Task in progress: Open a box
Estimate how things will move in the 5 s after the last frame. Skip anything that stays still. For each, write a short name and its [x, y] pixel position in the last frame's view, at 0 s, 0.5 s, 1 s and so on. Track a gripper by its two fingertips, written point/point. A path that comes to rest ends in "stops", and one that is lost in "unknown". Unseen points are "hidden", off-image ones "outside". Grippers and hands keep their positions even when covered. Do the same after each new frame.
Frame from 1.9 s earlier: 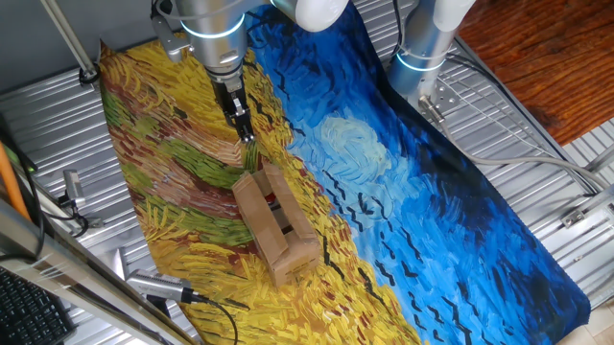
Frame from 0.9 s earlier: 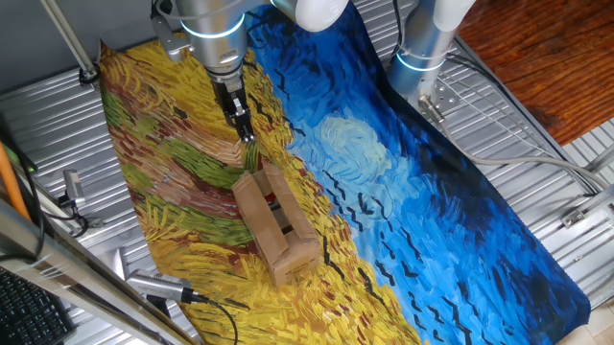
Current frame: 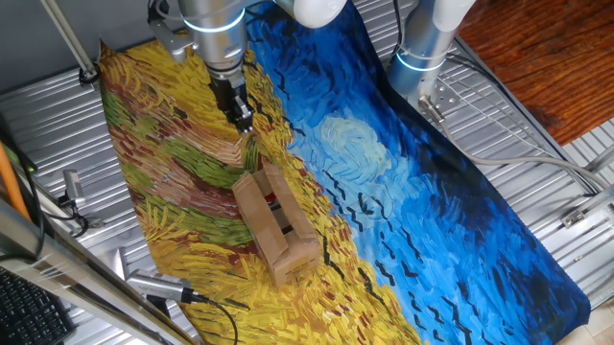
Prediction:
gripper: [244, 136]/[230, 119] [237, 129]/[236, 128] [237, 128]/[237, 128] [237, 138]/[237, 138] [245, 164]/[245, 164] [246, 167]/[246, 167] [246, 169]/[246, 169] [257, 177]/[257, 177] [265, 187]/[265, 187] [281, 180]/[281, 180] [296, 181]/[296, 181]

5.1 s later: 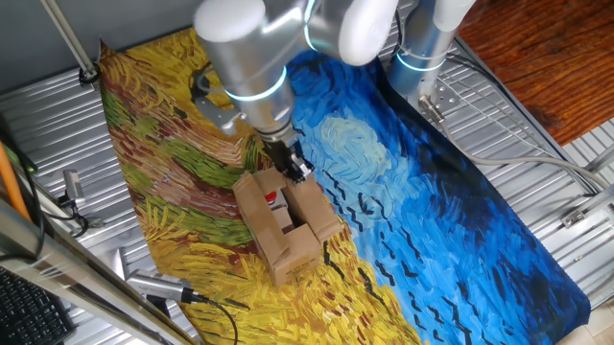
gripper: [298, 184]/[298, 184] [298, 189]/[298, 189] [300, 185]/[300, 185] [300, 185]/[300, 185] [300, 185]/[300, 185] [300, 185]/[300, 185] [301, 184]/[301, 184] [300, 185]/[300, 185] [283, 194]/[283, 194] [261, 194]/[261, 194] [235, 201]/[235, 201]

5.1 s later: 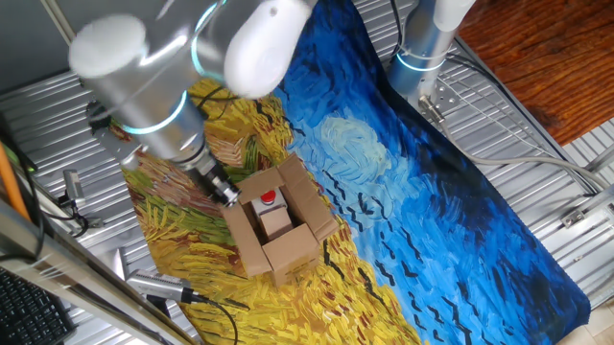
gripper: [232, 204]/[232, 204] [227, 215]/[227, 215] [232, 213]/[232, 213] [251, 205]/[251, 205] [273, 203]/[273, 203] [273, 203]/[273, 203] [273, 203]/[273, 203] [275, 200]/[275, 200] [267, 184]/[267, 184] [253, 164]/[253, 164] [242, 164]/[242, 164]

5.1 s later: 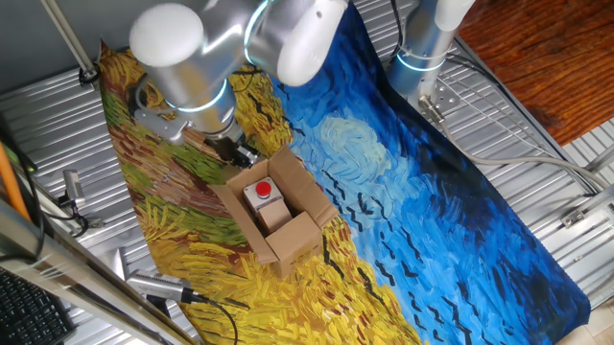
gripper: [242, 166]/[242, 166] [242, 167]/[242, 167] [251, 180]/[251, 180] [261, 200]/[261, 200] [262, 200]/[262, 200] [277, 215]/[277, 215] [285, 225]/[285, 225] [291, 229]/[291, 229] [295, 235]/[295, 235] stops

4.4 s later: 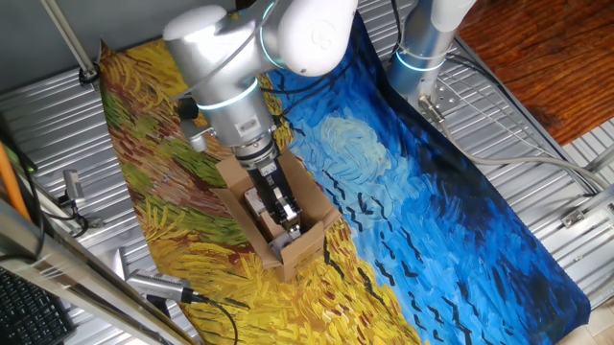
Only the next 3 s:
gripper: [298, 237]/[298, 237] [297, 238]/[297, 238] [298, 237]/[298, 237] [299, 240]/[299, 240] [305, 258]/[305, 258] [305, 261]/[305, 261] [306, 246]/[306, 246]

